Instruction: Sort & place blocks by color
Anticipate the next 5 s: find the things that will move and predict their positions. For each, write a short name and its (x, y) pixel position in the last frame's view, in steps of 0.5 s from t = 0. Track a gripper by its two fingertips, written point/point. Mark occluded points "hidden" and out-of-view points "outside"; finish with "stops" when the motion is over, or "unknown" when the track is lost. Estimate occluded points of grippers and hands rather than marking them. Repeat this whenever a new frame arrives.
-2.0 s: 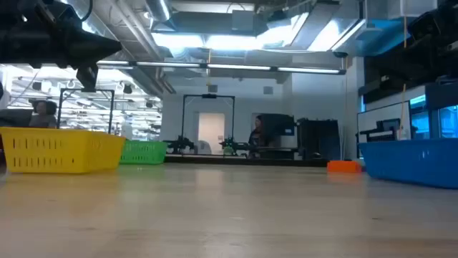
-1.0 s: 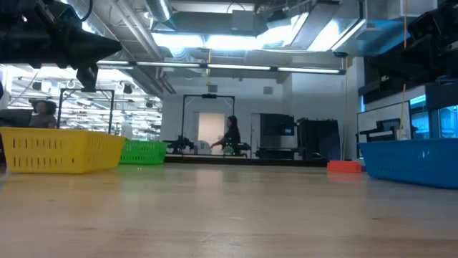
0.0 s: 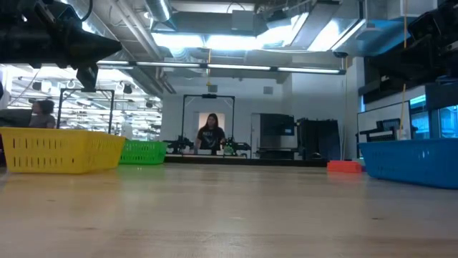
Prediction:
robot's left gripper: (120, 47)/(120, 47) (120, 47)/(120, 47) (120, 47)/(120, 47) (120, 47)/(120, 47) (120, 47)/(120, 47) (121, 48)/(121, 48) (123, 32)/(123, 32) (138, 18)/(137, 7) (94, 14)/outside outside outside

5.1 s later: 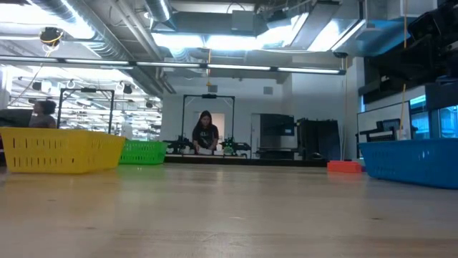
pale green block: hidden hidden hidden hidden hidden (122, 4) (171, 19) (177, 31) (178, 32) (178, 31) (201, 15)
robot's left gripper: outside outside outside outside outside (149, 3)/outside (180, 18)/(178, 8) (178, 35)/(178, 26) (178, 34)/(178, 25) (178, 33)/(178, 24) (201, 17)/(201, 6)
robot's right gripper: (368, 63)/(367, 64) (368, 63)/(367, 63) (368, 63)/(367, 63) (368, 63)/(367, 63) (368, 63)/(367, 63) (368, 63)/(367, 63) (368, 63)/(367, 63) (368, 63)/(367, 63) (368, 63)/(367, 63) (364, 18)/(363, 20) outside

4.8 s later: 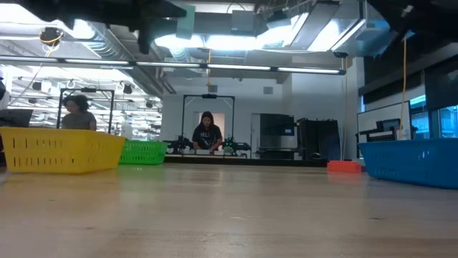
pale green block: (185, 21) (223, 4) (249, 1) (252, 1) (254, 1) (255, 1) (301, 7) (341, 6) (387, 66) (404, 128) hidden
robot's left gripper: (187, 23)/(187, 13) (224, 15)/(224, 4) outside outside outside outside outside outside stops
robot's right gripper: outside outside/(305, 10) outside/(263, 18) outside/(248, 11) outside/(247, 3) outside/(247, 2) outside/(290, 13) (345, 4)/(342, 18) (383, 64)/(383, 74) (408, 138)/(416, 143) (426, 162)/(437, 163)

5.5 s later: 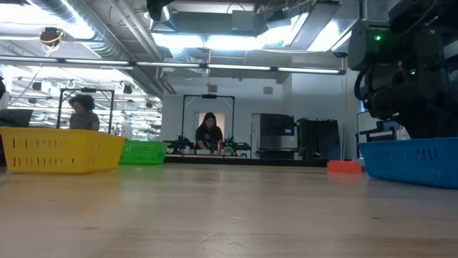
robot's right gripper: (426, 164)/(440, 165) (375, 91)/(384, 100) (304, 21)/(308, 37) (307, 10)/(307, 28) (306, 13)/(308, 32) (315, 72)/(335, 85) (342, 124)/(367, 126) (346, 152)/(370, 155) (347, 164)/(372, 166) (354, 164)/(365, 165) (348, 140)/(359, 141)

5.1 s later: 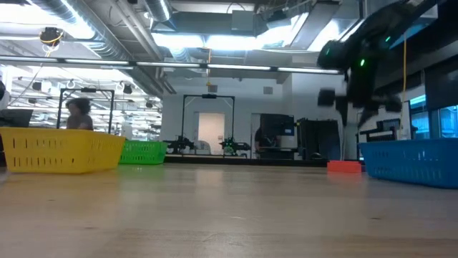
pale green block: (352, 123) (323, 54) (324, 24) (370, 52) (431, 103) hidden hidden hidden hidden hidden hidden
robot's right gripper: (345, 127)/(356, 128) (312, 56)/(317, 64) outside/(309, 14) (318, 3)/(316, 18) (447, 90)/(442, 102) (446, 153)/(443, 158) (457, 149)/(448, 157) (356, 47)/(352, 66) outside outside outside/(325, 0)

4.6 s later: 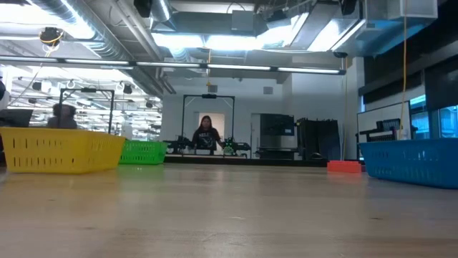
pale green block: hidden hidden hidden hidden hidden hidden hidden (370, 3) (342, 16) (384, 66) (429, 111)
robot's right gripper: outside outside/(370, 11) outside outside outside outside (433, 15)/(423, 31) outside/(363, 7) (325, 2)/(326, 18) (355, 60)/(358, 71) (442, 129)/(445, 131)

